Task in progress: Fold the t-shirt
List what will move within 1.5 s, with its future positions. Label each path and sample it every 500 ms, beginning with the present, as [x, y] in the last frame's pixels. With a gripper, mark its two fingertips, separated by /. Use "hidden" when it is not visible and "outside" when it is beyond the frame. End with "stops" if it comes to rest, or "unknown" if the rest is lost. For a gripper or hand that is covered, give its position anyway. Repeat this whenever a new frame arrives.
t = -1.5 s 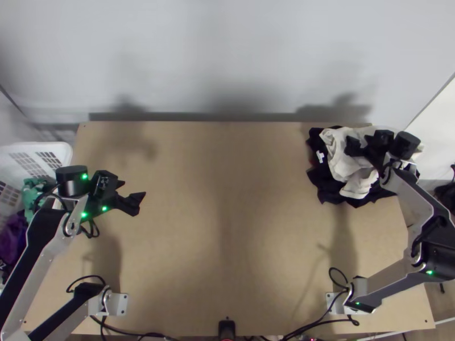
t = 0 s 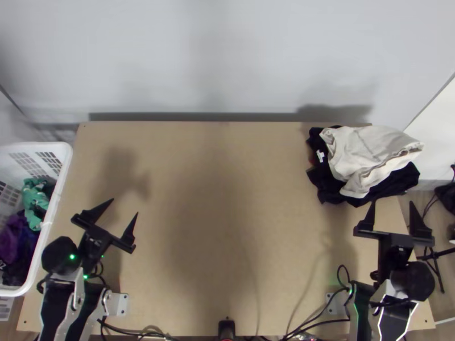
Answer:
robot's left gripper: [115, 199]/[140, 214] [120, 208]/[144, 223] [121, 212]/[144, 227] [118, 213]/[141, 226]
robot's right gripper: [371, 197]/[410, 200] [359, 204]/[394, 205] [345, 214]/[377, 210] [345, 216]/[376, 212]

